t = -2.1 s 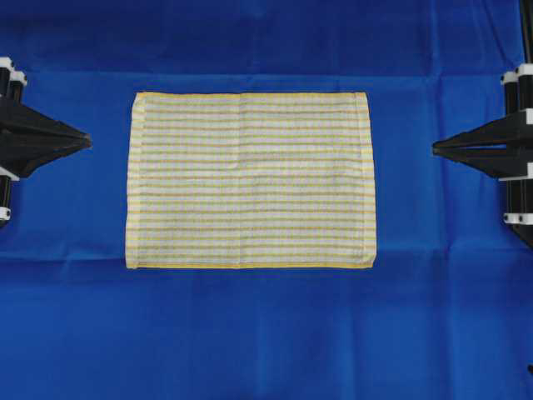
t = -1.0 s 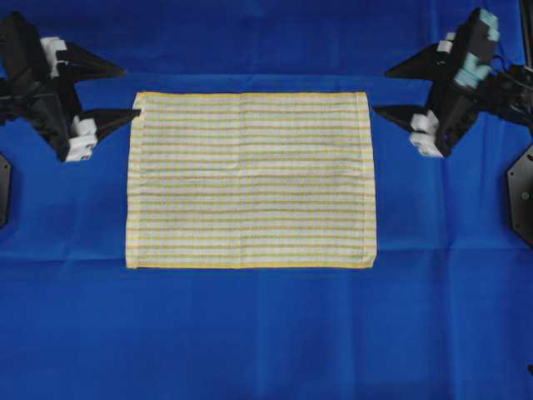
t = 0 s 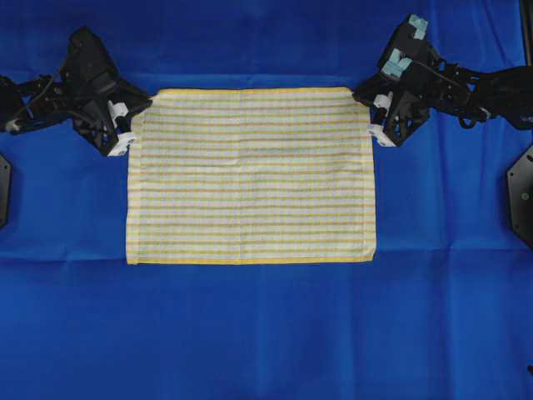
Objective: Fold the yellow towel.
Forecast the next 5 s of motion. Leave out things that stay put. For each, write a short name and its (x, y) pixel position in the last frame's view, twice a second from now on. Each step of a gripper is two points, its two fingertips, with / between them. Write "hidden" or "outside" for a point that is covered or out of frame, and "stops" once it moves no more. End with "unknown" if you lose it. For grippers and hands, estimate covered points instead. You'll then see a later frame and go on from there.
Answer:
yellow checked towel: (251, 176) (251, 173) (251, 170) (251, 187) (251, 205) (251, 215) stops
robot's left gripper: (146, 96)/(149, 101) (146, 94)/(149, 99) (141, 86)/(144, 91) (151, 123)/(153, 129) (141, 183)/(141, 189) (138, 218)/(138, 224) (141, 221)/(141, 227) (138, 201)/(140, 248) (145, 158)/(154, 197) (148, 157)/(158, 194) (146, 168)/(149, 178)
robot's right gripper: (359, 98)/(363, 91) (360, 95)/(365, 89) (365, 90)/(369, 83) (361, 119)/(364, 111) (365, 186)/(367, 178) (369, 218)/(369, 209) (367, 232)/(367, 222) (364, 253)/(367, 206) (363, 195)/(376, 154) (356, 191)/(370, 152) (361, 186)/(366, 172)

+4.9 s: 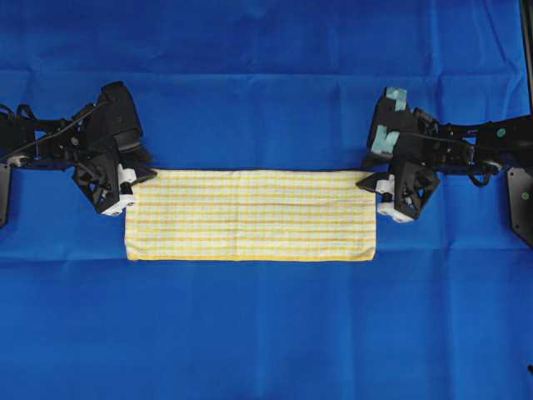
yellow checked towel: (251, 216) (250, 214) (251, 200) (260, 179) (270, 158) (290, 148) (318, 145) (321, 143) (303, 149) (284, 158) (277, 164)
robot's left gripper: (147, 164)/(152, 180) (145, 174)/(146, 178) (146, 162)/(148, 166) (144, 167)/(145, 172) (183, 214)/(183, 219) (265, 245)/(265, 250) (347, 259)/(347, 265) (359, 262)/(360, 267) (319, 261)/(319, 266) (274, 261)/(274, 266) (268, 254)/(268, 259)
robot's right gripper: (359, 188)/(369, 162) (363, 181)/(364, 175) (370, 165)/(372, 159) (366, 155)/(368, 148) (343, 82)/(346, 76) (328, 30)/(332, 24) (320, 16)/(325, 10) (320, 16)/(324, 10) (298, 19)/(302, 13) (262, 30)/(265, 24) (260, 44)/(264, 38)

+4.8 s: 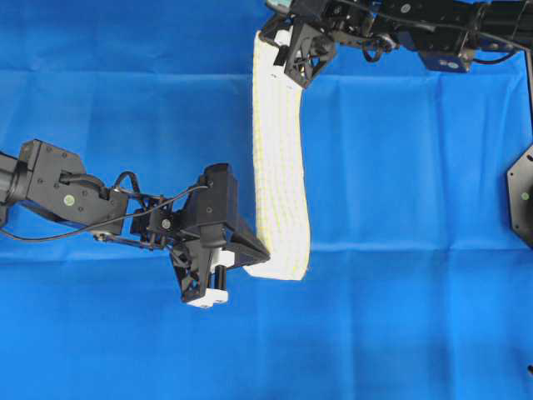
yellow checked towel: (279, 161) (275, 169) (258, 167) (258, 167) (258, 167) (258, 167) (258, 167) (258, 166) (258, 164) (257, 162) (258, 172)
robot's left gripper: (272, 257)/(272, 262) (263, 235)/(264, 267) (231, 222)/(232, 261) (210, 155)/(218, 191) (202, 136)/(212, 171) (199, 65)/(221, 104) (210, 43)/(235, 77) (220, 50)/(227, 60) (225, 55)/(227, 58) (222, 46)/(224, 49) (225, 61)/(227, 64)
robot's right gripper: (261, 35)/(264, 29) (254, 57)/(266, 35) (264, 52)/(284, 12) (323, 82)/(341, 39) (323, 105)/(338, 61) (302, 75)/(325, 38) (284, 66)/(311, 37) (288, 66)/(299, 55) (289, 64)/(293, 60) (287, 53)/(291, 48) (289, 64)/(294, 59)

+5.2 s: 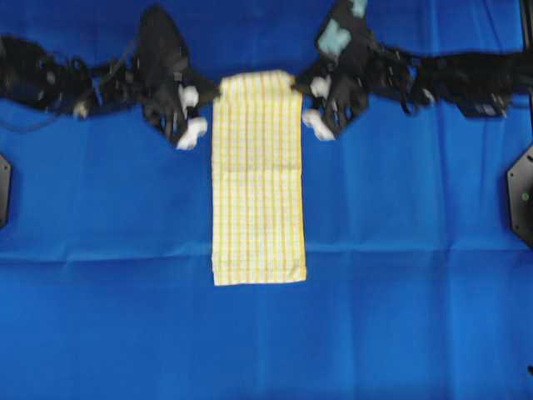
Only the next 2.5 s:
yellow checked towel: (258, 178) (259, 202) (259, 215) (259, 221) stops
robot's left gripper: (223, 90)/(225, 94) (222, 164)/(223, 168) (217, 235)/(217, 239) (215, 246)/(215, 250) (214, 260)/(214, 265) (216, 244)/(217, 259)
robot's right gripper: (293, 87)/(297, 82) (307, 152)/(310, 145) (306, 208)/(308, 201) (306, 227)/(307, 219) (303, 241)/(305, 234) (304, 243)/(305, 236)

